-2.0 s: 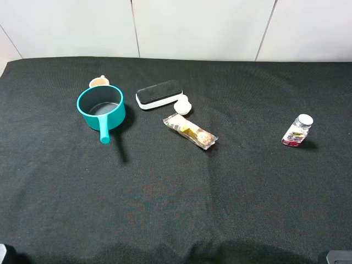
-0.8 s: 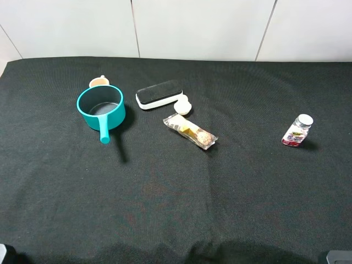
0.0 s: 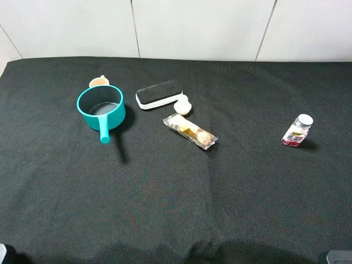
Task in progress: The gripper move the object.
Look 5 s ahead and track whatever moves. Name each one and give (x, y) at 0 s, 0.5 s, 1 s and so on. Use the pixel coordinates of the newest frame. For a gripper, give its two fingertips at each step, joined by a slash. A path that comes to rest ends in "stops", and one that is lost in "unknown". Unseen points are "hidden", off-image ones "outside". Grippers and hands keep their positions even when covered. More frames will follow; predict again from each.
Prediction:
black robot gripper: outside outside outside (348, 70)/(351, 84) (329, 77)/(351, 91) (307, 88)/(350, 102) (293, 100)/(341, 115) (286, 114)/(331, 129) (281, 120)/(325, 135) (279, 124)/(322, 138) (278, 125)/(322, 139)

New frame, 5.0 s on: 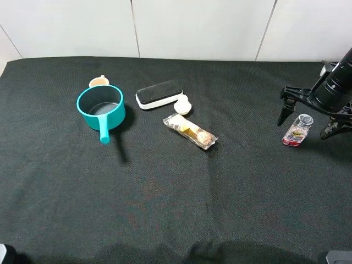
small candy bottle with silver cap: (298, 130) (298, 130) (298, 130) (298, 130) (298, 130) (298, 130) (298, 130) (298, 129) (305, 119) (320, 98) (331, 86)
black robot gripper: (278, 125)/(322, 139) (274, 131)/(316, 143) (273, 134)/(315, 145) (273, 135)/(315, 146) (272, 136)/(314, 146) (274, 136)/(312, 146) (277, 137)/(308, 145) (281, 138)/(303, 144) (290, 129)/(309, 133) (304, 109)/(327, 111) (315, 97)/(340, 98)

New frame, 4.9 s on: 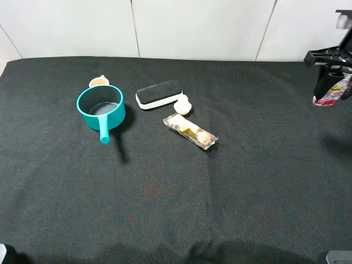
small candy bottle with silver cap: (333, 87) (324, 82) (306, 80) (277, 84) (262, 85) (254, 85) (243, 95) (236, 103) (231, 107) (230, 111) (229, 113)
black robot gripper: (317, 98)/(342, 100) (308, 94)/(332, 92) (291, 93)/(315, 89) (264, 98)/(287, 91) (250, 100)/(271, 91) (243, 99)/(262, 91) (234, 108)/(251, 100) (229, 116)/(245, 109) (224, 120)/(240, 113) (223, 123)/(239, 116) (223, 125)/(238, 118)

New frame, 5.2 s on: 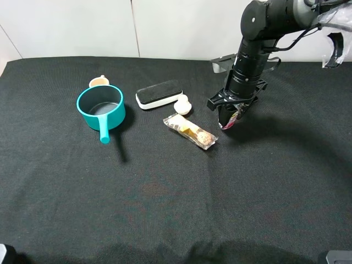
black robot gripper: (223, 125)/(238, 118) (222, 125)/(238, 118) (221, 125)/(237, 119) (218, 127)/(240, 117) (214, 127)/(241, 114) (216, 111)/(246, 97) (250, 75)/(288, 63) outside outside outside outside

